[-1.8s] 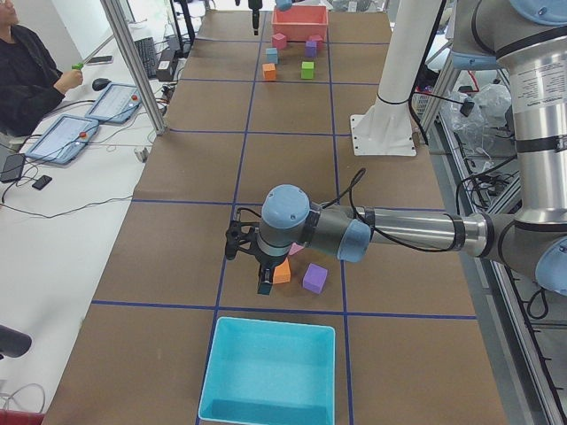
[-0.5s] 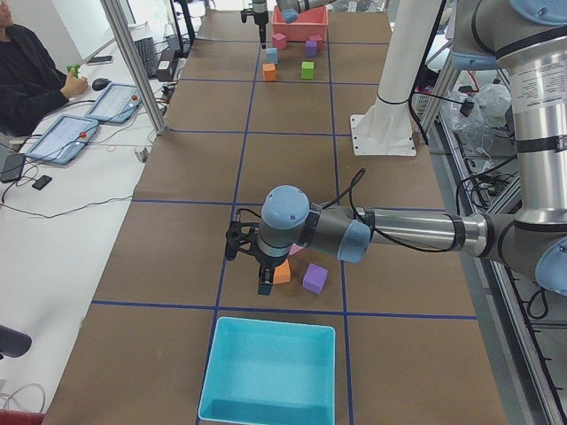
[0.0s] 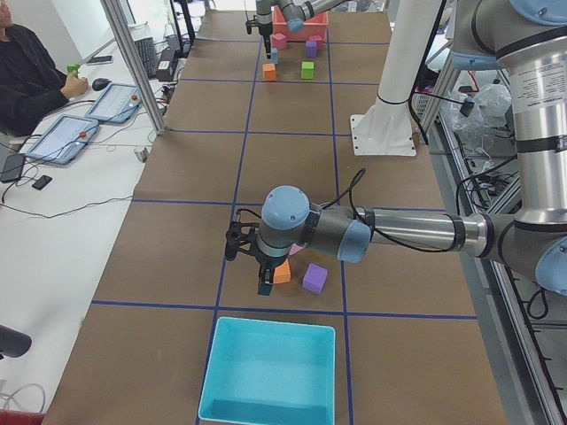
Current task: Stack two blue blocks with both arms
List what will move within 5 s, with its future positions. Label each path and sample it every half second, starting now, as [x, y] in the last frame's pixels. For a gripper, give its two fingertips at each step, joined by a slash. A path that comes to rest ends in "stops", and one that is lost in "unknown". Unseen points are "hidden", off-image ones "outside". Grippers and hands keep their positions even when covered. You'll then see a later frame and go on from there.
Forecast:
light blue block: [272, 56] [272, 56] [272, 56] [272, 56] [272, 56] [272, 56] [272, 56] [270, 55] [268, 55] [271, 59] [279, 75]
robot's left gripper: [262, 288]/[266, 257] [262, 289]/[266, 257] [262, 289]/[266, 257] [262, 288]/[266, 257] [262, 289]/[266, 257] [262, 289]/[266, 257] [262, 289]/[266, 257] [261, 289]/[265, 257] [253, 277]/[255, 246] [241, 257]/[243, 229] [240, 249]/[245, 224]
robot's right gripper: [269, 57]/[268, 49] [269, 54]/[267, 46] [271, 52]/[269, 43] [271, 52]/[269, 43] [271, 54]/[269, 45] [271, 58]/[269, 49] [270, 59]/[269, 53] [269, 60]/[268, 54] [264, 51]/[264, 46] [264, 58]/[266, 52] [274, 80]/[277, 73]

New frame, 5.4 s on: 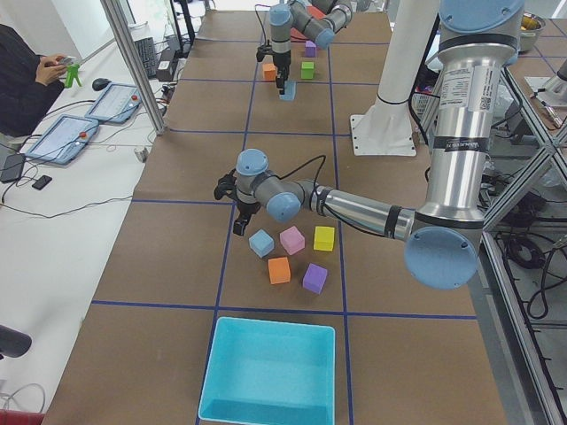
light blue block: [287, 90] [288, 102] [290, 114] [288, 121] [285, 123] [281, 126] stops
light blue block: [261, 243] [261, 243] [261, 243] [262, 243] [262, 244] [262, 244] [262, 245] [262, 245] [258, 210] [254, 174] [267, 141]
robot's left gripper: [241, 234]/[253, 214] [245, 239]/[261, 222] [249, 247]/[265, 230] [251, 249]/[267, 233] [251, 250]/[268, 233] [252, 251]/[268, 235] [253, 251]/[269, 235] [253, 252]/[266, 238] [255, 232]/[263, 222] [251, 179]/[256, 168] [269, 139]/[270, 129]
robot's right gripper: [282, 93]/[285, 86] [290, 106]/[294, 99] [288, 121]/[291, 114] [278, 121]/[280, 114] [274, 125]/[277, 114] [270, 122]/[273, 110] [267, 119]/[271, 108] [265, 116]/[269, 105] [250, 84]/[255, 74] [240, 40]/[243, 30] [244, 20]/[244, 11]

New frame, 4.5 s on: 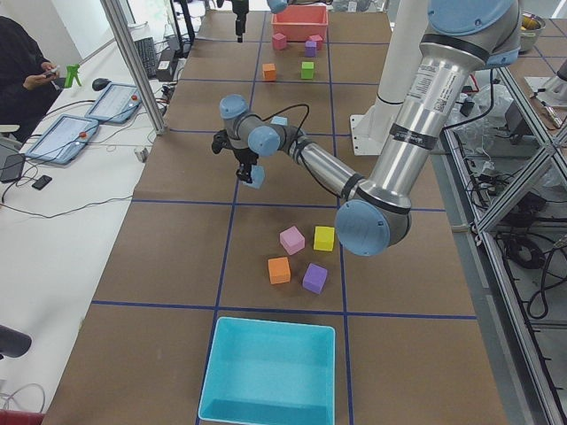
light blue block: [253, 176] [266, 143] [277, 113] [276, 108] [278, 111] [279, 113] [279, 114] [279, 115] hidden hidden hidden
robot's left gripper: [250, 183]/[255, 172] [268, 141]/[269, 131] [276, 120]/[276, 111] [276, 115]/[275, 107] [275, 119]/[274, 111] [278, 119]/[278, 112] [278, 121]/[278, 111] [278, 118]/[278, 104] [248, 122]/[251, 106] [223, 170]/[233, 150] [235, 234]/[247, 209]
robot's right gripper: [240, 42]/[243, 32] [243, 21]/[244, 12] [248, 18]/[248, 9] [252, 19]/[252, 12] [252, 20]/[252, 12] [252, 19]/[252, 12] [251, 19]/[251, 11] [251, 19]/[251, 12] [252, 19]/[252, 12] [257, 17]/[258, 9] [272, 13]/[271, 6]

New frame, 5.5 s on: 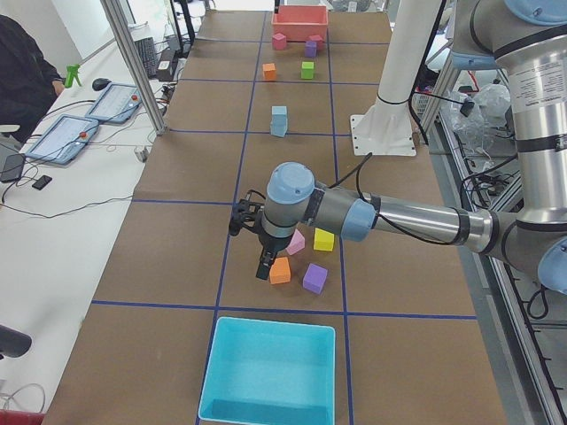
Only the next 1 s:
robot's left gripper: [265, 280]/[274, 251] [275, 299]/[281, 268] [280, 308]/[282, 276]

